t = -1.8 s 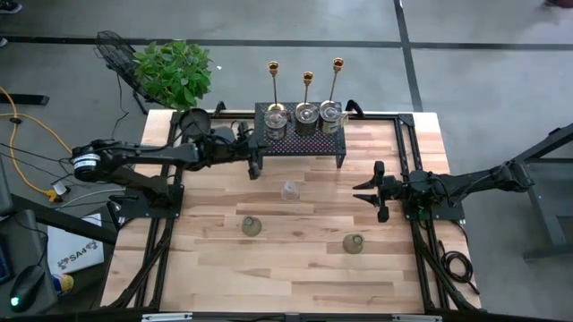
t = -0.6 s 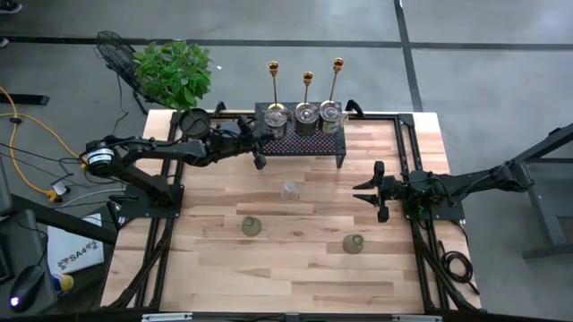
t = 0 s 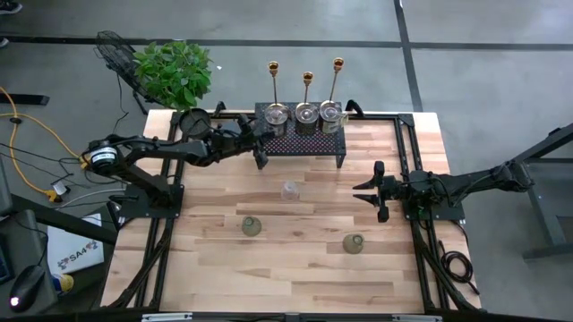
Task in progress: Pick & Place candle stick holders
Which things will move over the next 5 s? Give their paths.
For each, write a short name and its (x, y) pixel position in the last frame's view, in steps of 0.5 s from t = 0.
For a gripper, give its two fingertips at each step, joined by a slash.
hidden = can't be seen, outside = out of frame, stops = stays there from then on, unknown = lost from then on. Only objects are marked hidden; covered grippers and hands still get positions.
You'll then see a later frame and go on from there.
green glass candle holder: (252, 226) (252, 226) (252, 226) (252, 226) (252, 226) (252, 226) (252, 226) (252, 226) (253, 215) (256, 198) (266, 173)
robot's left gripper: (274, 133)/(274, 133) (268, 145)/(268, 145) (252, 177)/(252, 177) (238, 186)/(241, 197) (232, 206)/(235, 220) (241, 214)/(241, 228) (252, 217)/(253, 231) (255, 219)/(255, 229) (256, 214)/(257, 221) (262, 189)/(266, 195) (274, 157)/(279, 163)

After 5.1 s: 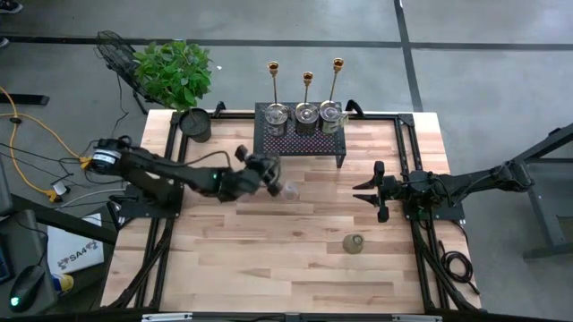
green glass candle holder: (268, 167) (268, 147) (267, 137) stops
robot's left gripper: (274, 153)/(279, 158) (269, 136)/(275, 141) (267, 131)/(272, 135) (266, 130)/(272, 134) (266, 130)/(271, 134) (266, 130)/(272, 133) (266, 129)/(272, 133) (265, 129)/(273, 133) (264, 126)/(274, 133) (263, 122)/(276, 132) (264, 117)/(277, 127)

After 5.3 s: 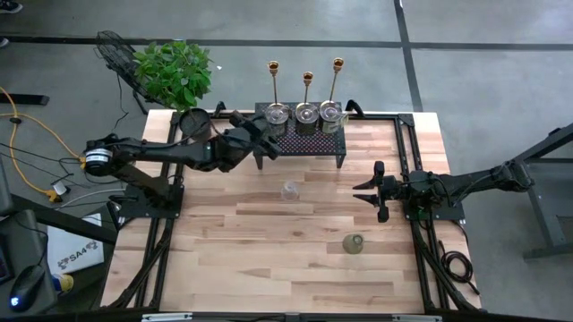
clear glass candle holder: (290, 191) (290, 191) (290, 191) (290, 191) (290, 191) (290, 191) (290, 191) (294, 190) (298, 180) (298, 155) (297, 143)
robot's left gripper: (265, 113)/(278, 124) (262, 134)/(272, 150) (263, 181)/(268, 198) (280, 182)/(285, 198) (287, 179)/(294, 197) (293, 179)/(301, 195) (295, 185)/(299, 193) (298, 183)/(301, 189) (303, 171)/(307, 177) (300, 140)/(307, 145) (296, 131)/(303, 135)

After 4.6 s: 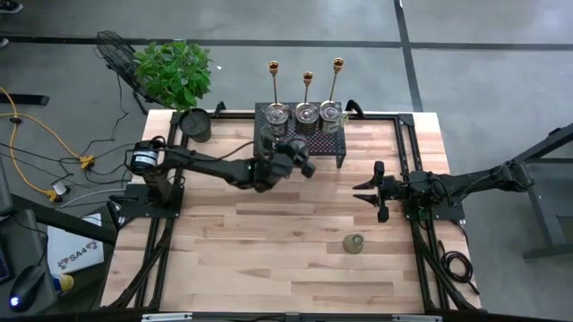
robot's left gripper: (300, 136)/(306, 140) (296, 131)/(302, 134) (296, 130)/(302, 133) (295, 130)/(304, 134) (293, 127)/(302, 132) (293, 125)/(303, 130) stops

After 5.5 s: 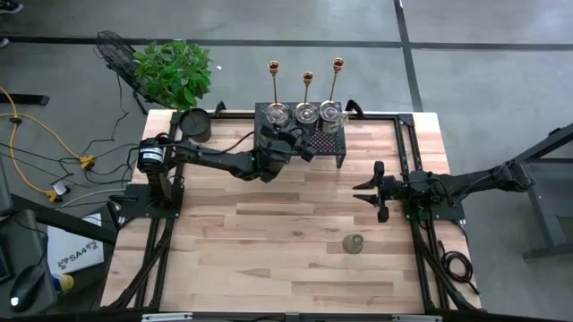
robot's left gripper: (291, 117)/(307, 127) (291, 115)/(308, 125) (292, 108)/(309, 118) (293, 121)/(307, 132) (289, 159)/(289, 159) (296, 163)/(296, 164) (300, 159)/(300, 159) (297, 155)/(297, 155) (295, 153)/(295, 153) (295, 151)/(295, 151) (298, 158)/(298, 158)

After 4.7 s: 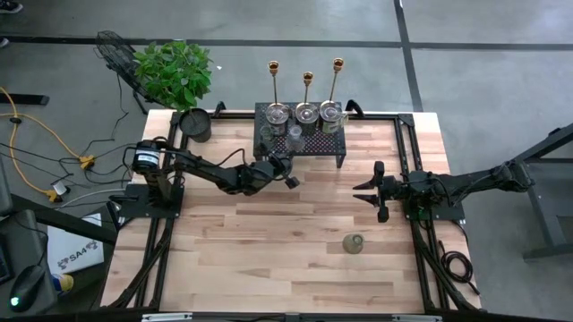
robot's left gripper: (296, 150)/(296, 150) (294, 164)/(294, 164) (276, 176)/(276, 176) (255, 179)/(255, 179) (246, 176)/(246, 176) (238, 178)/(238, 178) (232, 183)/(232, 183) (228, 185)/(228, 185) stops

